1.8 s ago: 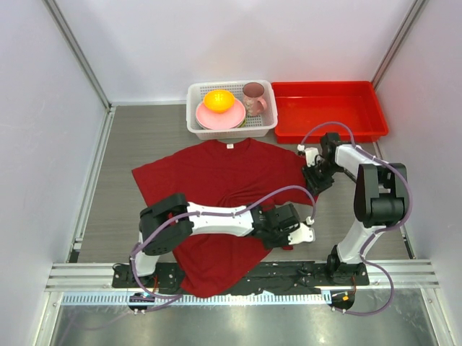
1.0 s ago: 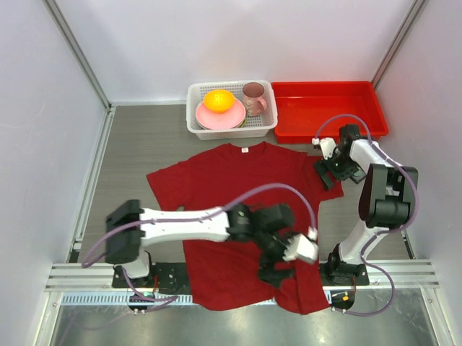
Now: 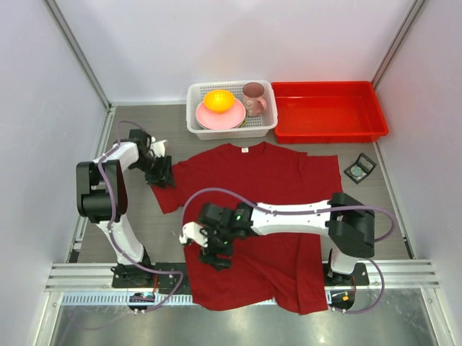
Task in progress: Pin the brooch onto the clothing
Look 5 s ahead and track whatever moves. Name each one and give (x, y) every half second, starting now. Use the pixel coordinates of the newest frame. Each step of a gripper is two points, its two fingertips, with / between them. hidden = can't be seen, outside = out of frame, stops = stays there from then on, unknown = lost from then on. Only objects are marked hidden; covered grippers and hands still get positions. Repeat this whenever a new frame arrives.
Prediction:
red T-shirt: (248, 222) (248, 222) (248, 222) (247, 223) (245, 227) stops
robot's left gripper: (166, 187)/(175, 186) (163, 179)/(170, 177) (163, 179)/(170, 177) (162, 179)/(170, 177) (161, 179)/(169, 177) (158, 175)/(168, 174) (156, 163)/(167, 165) (158, 183)/(166, 183) (145, 172)/(162, 171) (144, 130)/(167, 134) (171, 131)/(191, 140)
robot's right gripper: (217, 268)/(216, 250) (197, 296)/(195, 273) (193, 313)/(190, 294) (194, 300)/(194, 299) (171, 304)/(170, 297) (206, 230)/(210, 208) (295, 183)/(311, 171) (307, 185)/(323, 176) (326, 161)/(346, 154) (353, 161)/(369, 163) (351, 175)/(363, 180)

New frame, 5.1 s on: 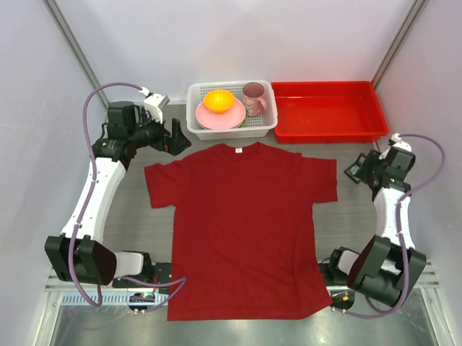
robot's left gripper: (172, 134)/(191, 142) (178, 139)/(196, 148) stops
robot's right gripper: (358, 171)/(370, 177) (356, 179)/(360, 186) (358, 172)/(360, 179) (361, 174)/(363, 179) (361, 175)/(362, 180) (361, 173)/(362, 178) (361, 171)/(362, 175) (357, 166)/(359, 172) (356, 166)/(358, 172) (357, 160)/(361, 171) (357, 169)/(357, 169)

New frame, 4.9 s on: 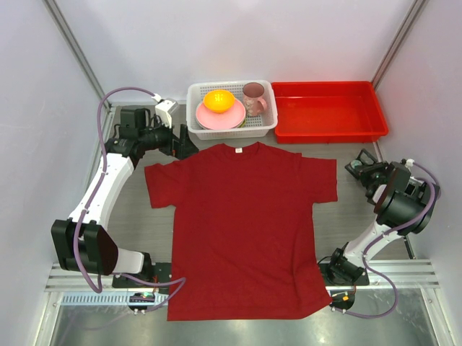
robot's right gripper: (357, 167)/(358, 170) (357, 169)/(357, 169) (358, 160)/(360, 164) (343, 154)/(355, 164) (349, 160)/(361, 171) (348, 160)/(361, 171) (348, 157)/(359, 168) (350, 158)/(357, 166) (351, 160)/(355, 164) (351, 157)/(353, 159) (338, 154)/(347, 159)

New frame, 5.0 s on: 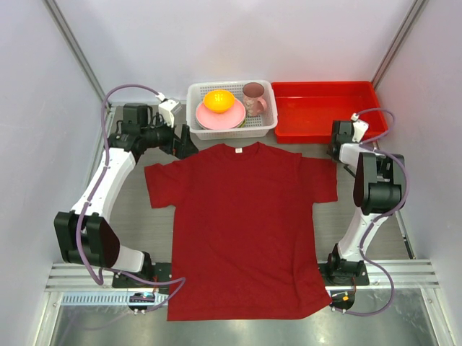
round teal brooch: hidden (342, 157) (342, 157) (342, 157) (342, 157) (342, 156) (342, 156) (341, 154) (321, 149) (260, 180) (218, 288)
robot's left gripper: (182, 140)/(199, 150) (182, 141)/(198, 151) (181, 142)/(198, 152) (181, 147)/(197, 158) (181, 147)/(197, 158) (181, 147)/(197, 159) (181, 147)/(197, 159) (181, 148)/(197, 159) (179, 142)/(194, 160) (212, 173)/(212, 200) (232, 196)/(228, 211)
robot's right gripper: (338, 154)/(347, 159) (332, 146)/(350, 145) (330, 151)/(343, 146) (333, 159)/(345, 154) (336, 157)/(348, 153) (337, 157)/(348, 154) (337, 158)/(347, 155) (338, 160)/(346, 158) (327, 148)/(334, 145) (254, 183)/(256, 177) (245, 205)/(245, 202)

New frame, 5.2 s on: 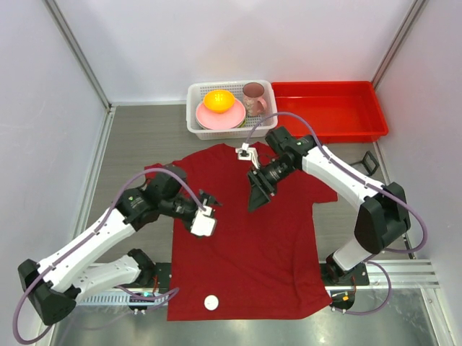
robot's left gripper: (222, 208)/(215, 228) (210, 273)/(198, 289) (217, 296)/(203, 310) (218, 301)/(205, 313) (220, 296)/(208, 308) (220, 298)/(207, 309) (218, 298)/(205, 309) (217, 299)/(207, 307) (218, 298)/(209, 306) (234, 246)/(230, 256) (235, 198)/(235, 212)
robot's right gripper: (249, 209)/(251, 203) (271, 202)/(279, 197) (282, 191)/(290, 188) (281, 190)/(289, 188) (280, 193)/(288, 190) (282, 191)/(290, 189) (282, 191)/(290, 189) (283, 190)/(291, 189) (283, 190)/(291, 189) (279, 184)/(289, 182) (275, 175)/(285, 177)

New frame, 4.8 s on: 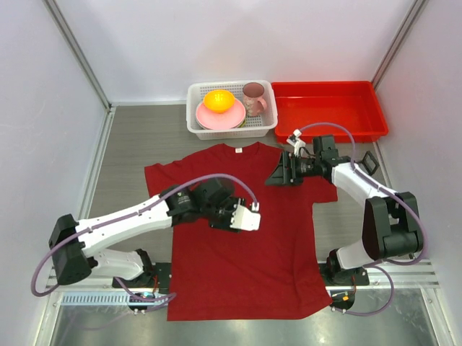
robot's left gripper: (234, 210)/(231, 223) (232, 170)/(239, 184) (238, 149)/(250, 151) (210, 140)/(222, 138) (207, 141)/(218, 138) (202, 140)/(213, 137) (200, 140)/(211, 136) (200, 140)/(211, 136) (200, 140)/(211, 137) (197, 145)/(209, 142) (182, 134)/(198, 140)
robot's right gripper: (266, 182)/(276, 183) (290, 152)/(303, 153) (274, 153)/(285, 150) (267, 153)/(275, 143) (267, 155)/(275, 147) (264, 155)/(270, 147) (263, 151)/(268, 145) (263, 148)/(266, 145) (266, 144)/(266, 144) (264, 144)/(264, 144) (258, 140)/(258, 140)

